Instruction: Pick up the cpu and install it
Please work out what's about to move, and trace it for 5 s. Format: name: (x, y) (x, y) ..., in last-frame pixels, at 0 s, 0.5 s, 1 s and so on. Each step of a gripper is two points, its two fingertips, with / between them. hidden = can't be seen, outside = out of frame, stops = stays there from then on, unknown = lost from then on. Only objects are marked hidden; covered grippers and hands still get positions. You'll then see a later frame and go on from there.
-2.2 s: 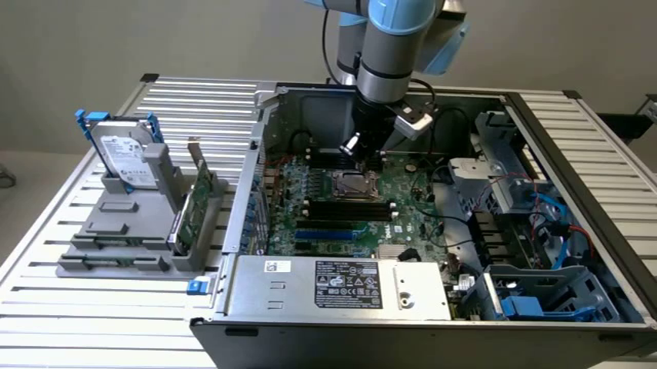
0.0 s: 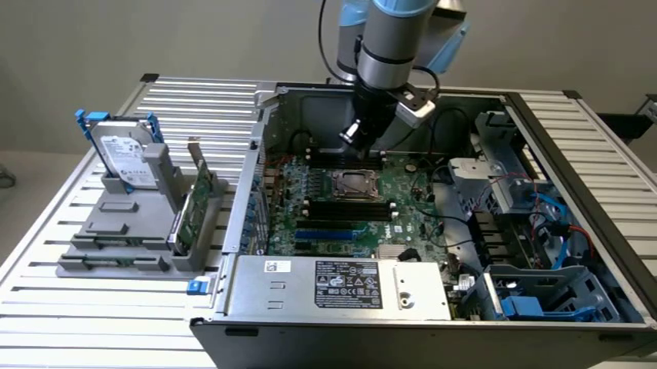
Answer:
gripper: (361, 157)/(362, 157) (360, 156)/(360, 156) (358, 160)/(358, 160) (354, 162)/(354, 162) (352, 165)/(352, 165) (354, 167)/(354, 167) (354, 173)/(354, 173) (351, 178)/(352, 178) (344, 182)/(344, 182) (338, 186)/(338, 186) (336, 188)/(336, 187)

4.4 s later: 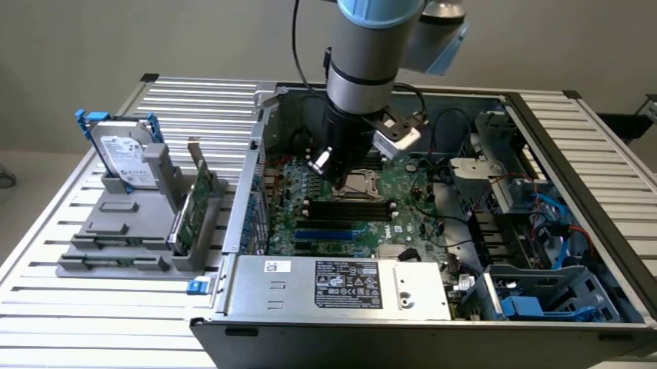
gripper: (338, 185)/(339, 185) (336, 187)/(336, 187) (334, 189)/(334, 189) (331, 191)/(331, 191) (329, 193)/(330, 192) stops

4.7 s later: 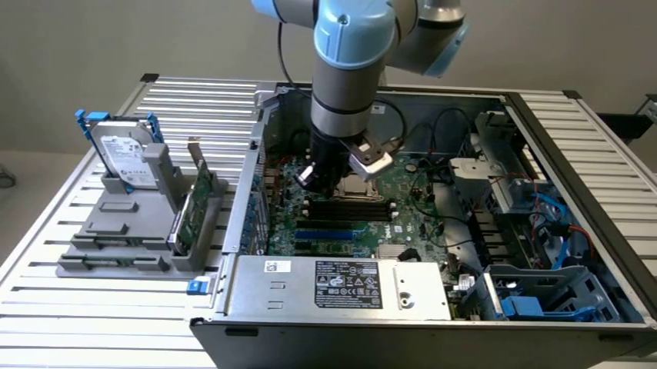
gripper: (327, 195)/(327, 195) (327, 195)/(327, 195) (327, 196)/(327, 196) (327, 196)/(327, 196) (327, 195)/(327, 195) (327, 195)/(328, 195) (328, 195)/(328, 194) (327, 196)/(328, 196) (327, 193)/(328, 192) (328, 186)/(328, 186) (328, 178)/(328, 178)

